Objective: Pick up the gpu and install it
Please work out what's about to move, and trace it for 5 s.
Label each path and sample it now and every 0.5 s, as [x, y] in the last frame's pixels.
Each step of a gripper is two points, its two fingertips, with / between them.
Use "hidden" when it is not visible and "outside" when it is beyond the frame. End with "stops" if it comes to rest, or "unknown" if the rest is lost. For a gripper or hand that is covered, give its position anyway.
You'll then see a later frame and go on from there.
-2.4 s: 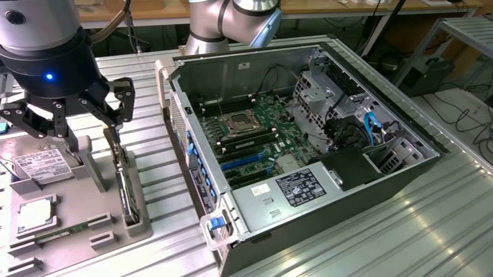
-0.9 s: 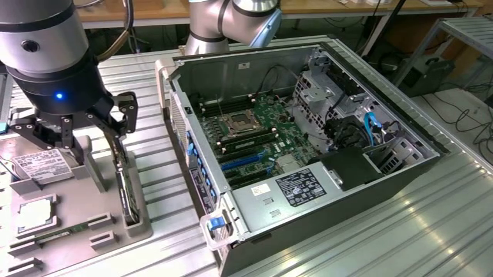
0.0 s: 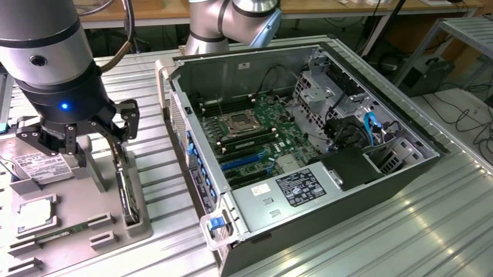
gripper: [121, 155]/[87, 163] [122, 158]/[88, 166] [123, 162]/[90, 170] [124, 164]/[91, 173] [125, 168]/[92, 177] [126, 172]/[93, 181] [128, 174]/[96, 183] [130, 177]/[98, 186] [131, 178]/[100, 187] stops

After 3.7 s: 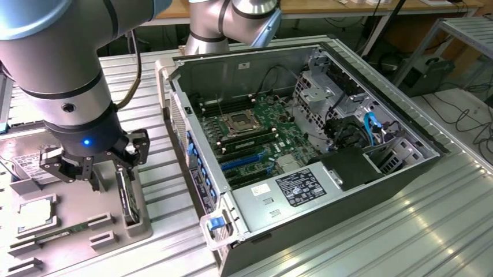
gripper: [131, 178]/[100, 187] [131, 178]/[100, 187] [132, 179]/[101, 188] [133, 181]/[102, 190] [135, 182]/[104, 190] [137, 184]/[106, 192] [138, 186]/[108, 194] stops

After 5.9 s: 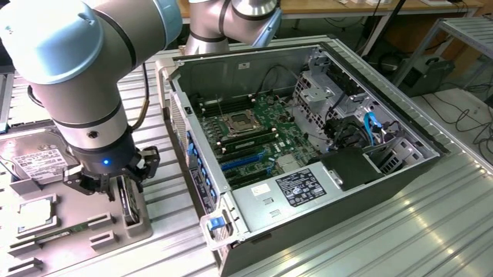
gripper: [141, 189]/[113, 198] [138, 191]/[117, 197] [138, 190]/[117, 196] [135, 191]/[119, 196] [134, 192]/[123, 195] [134, 192]/[123, 195] [134, 192]/[123, 195] [134, 191]/[123, 194] [133, 189]/[122, 192] [132, 187]/[121, 190] [131, 185]/[121, 188]

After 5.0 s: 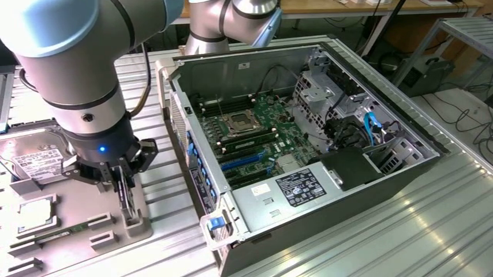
graphics card: [124, 185] [123, 183] [122, 181] [121, 179] [119, 177] [118, 174] [117, 171] [116, 167] [114, 164] [113, 162] [112, 159]
gripper: [131, 185]/[121, 188] [131, 183]/[120, 186] [130, 181]/[119, 184] [129, 179]/[118, 182] [128, 176]/[117, 180] [127, 173]/[115, 176] [125, 170]/[113, 173] [124, 167]/[112, 170] [123, 164]/[111, 167] [122, 161]/[109, 164] [121, 159]/[108, 162]

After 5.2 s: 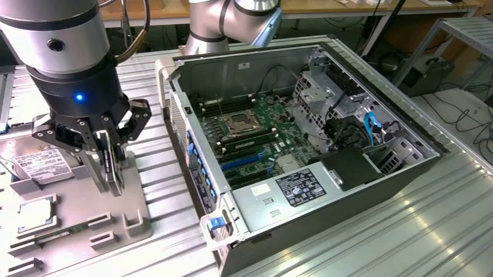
graphics card: [111, 158] [110, 155] [109, 152] [108, 149] [106, 146] [105, 143] [104, 141] [103, 138] [102, 134] [100, 131] [98, 128]
gripper: [121, 158]/[108, 161] [120, 155]/[107, 158] [119, 153]/[105, 156] [118, 150]/[104, 153] [117, 148]/[103, 151] [116, 146]/[102, 149] [115, 143]/[101, 147] [114, 141]/[100, 144] [113, 138]/[99, 141] [112, 135]/[97, 138] [110, 131]/[95, 134]

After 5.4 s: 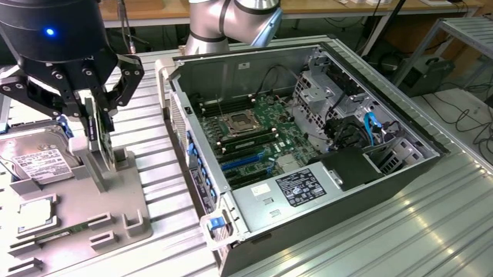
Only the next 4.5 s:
graphics card: [97, 125] [95, 121] [94, 117] [92, 113] [90, 109] [88, 104] [86, 99] [85, 95] [86, 95] [89, 94]
gripper: [109, 128]/[94, 131] [108, 125]/[93, 128] [106, 121]/[91, 124] [104, 116]/[88, 119] [102, 110]/[85, 113] [99, 103]/[82, 106] [96, 95]/[78, 98] [96, 95]/[78, 97] [97, 95]/[79, 97] [100, 94]/[83, 97]

